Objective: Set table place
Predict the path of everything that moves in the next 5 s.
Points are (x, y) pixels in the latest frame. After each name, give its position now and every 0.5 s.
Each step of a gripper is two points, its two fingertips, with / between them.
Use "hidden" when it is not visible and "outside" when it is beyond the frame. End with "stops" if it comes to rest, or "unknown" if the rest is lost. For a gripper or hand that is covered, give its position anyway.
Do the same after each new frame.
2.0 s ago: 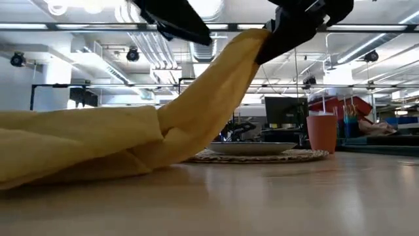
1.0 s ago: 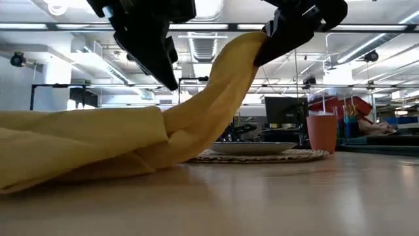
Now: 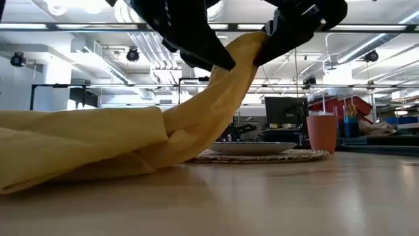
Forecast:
yellow cloth napkin: (118, 133) (118, 134) (119, 134) (119, 134) (119, 135) (118, 137) (119, 137) (127, 134) (151, 132) (159, 131) (162, 131)
left gripper: (233, 68)/(216, 73) (210, 99)/(206, 100) (204, 87)/(202, 86) (197, 75)/(197, 73) (193, 67)/(194, 64) (193, 66)/(194, 63) (195, 66)/(197, 63) (191, 50)/(193, 47) (185, 48)/(187, 46) (172, 71)/(175, 69) (158, 101)/(162, 99)
right gripper: (255, 66)/(254, 62) (255, 67)/(254, 64) (243, 62)/(241, 59) (232, 58)/(229, 55) (221, 61)/(217, 55) (213, 77)/(206, 64) (210, 82)/(206, 69) (214, 77)/(212, 74) (227, 45)/(225, 41) (233, 38)/(231, 35) (238, 38)/(236, 34)

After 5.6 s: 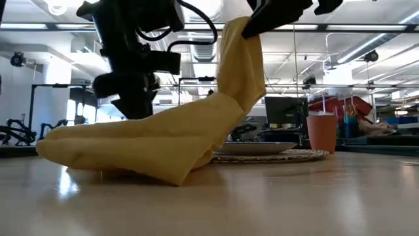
yellow cloth napkin: (167, 131) (170, 132) (171, 132) (169, 132) (170, 132) (164, 110) (172, 75) (186, 60) (194, 57) (201, 53) (180, 53)
left gripper: (141, 136)/(147, 134) (140, 143)/(148, 140) (142, 150)/(151, 146) (139, 157)/(146, 154) (148, 131)/(151, 129) (132, 51)/(135, 49) outside outside outside outside outside
right gripper: (244, 37)/(242, 34) (248, 45)/(246, 42) (249, 47)/(247, 44) (247, 46)/(246, 43) (245, 48)/(243, 44) (240, 35)/(238, 31) outside outside outside outside outside

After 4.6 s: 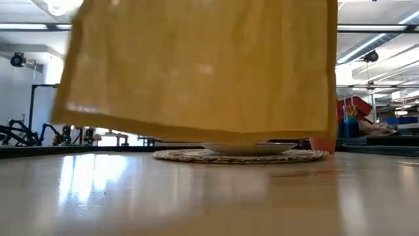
yellow cloth napkin: (203, 52) (180, 58) (166, 71) (178, 70) (192, 83) (174, 117) (156, 152) (162, 160) (159, 159) (158, 159) (169, 163)
left gripper: outside outside outside outside outside outside (28, 20)/(32, 18) (2, 70)/(3, 68) (14, 65)/(19, 63) (28, 69)/(32, 67) (1, 80)/(4, 78)
right gripper: outside outside outside outside outside outside (162, 79)/(158, 73) (181, 47)/(178, 38) (213, 59)/(208, 54) (234, 156)/(220, 148) (282, 219)/(253, 197)

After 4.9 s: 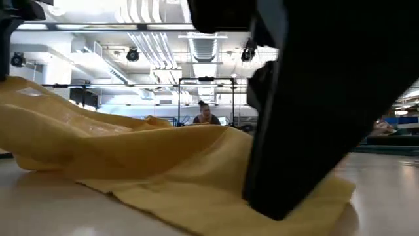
yellow cloth napkin: (167, 164) (177, 161) (177, 151) (176, 124) (176, 97) (174, 76) (170, 78) (181, 81) (174, 75) (168, 70) (172, 82)
left gripper: (1, 81)/(5, 79) (0, 79)/(0, 77) (0, 77)/(0, 75) outside outside outside outside (74, 18)/(77, 16) outside outside outside
right gripper: (278, 220)/(245, 199) (301, 219)/(283, 192) (367, 202)/(353, 197) outside outside outside outside (284, 1)/(281, 0) outside outside outside

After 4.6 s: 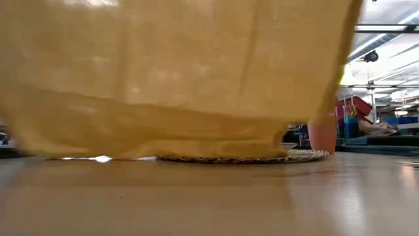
yellow cloth napkin: (167, 69) (173, 85) (179, 102) (174, 118) (181, 112) (185, 116) (183, 128) (180, 171) (183, 183) stops
right gripper: outside outside (291, 13)/(286, 11) (297, 36)/(293, 34) (309, 16)/(304, 14) (312, 19)/(307, 17) (306, 40)/(302, 38) (286, 64)/(281, 62) (270, 100)/(264, 97) (253, 124)/(248, 121) (236, 144)/(233, 141)

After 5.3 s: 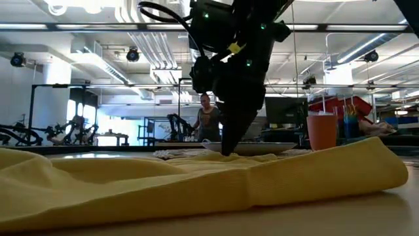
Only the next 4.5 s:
yellow cloth napkin: (183, 184) (185, 184) (203, 178) (212, 179) (209, 184) (209, 184) (209, 184) (203, 187) (201, 188) (200, 189)
left gripper: outside outside outside outside outside outside (7, 161)/(14, 157) (12, 172)/(19, 168) (15, 106)/(22, 103) (18, 66)/(24, 63)
right gripper: (226, 156)/(223, 153) (227, 161)/(223, 159) (239, 121)/(235, 119) (275, 117)/(271, 115) (274, 122)/(270, 120) (301, 108)/(295, 104) (319, 158)/(311, 153) (418, 167)/(418, 164) (310, 107)/(306, 102) (245, 71)/(238, 65)

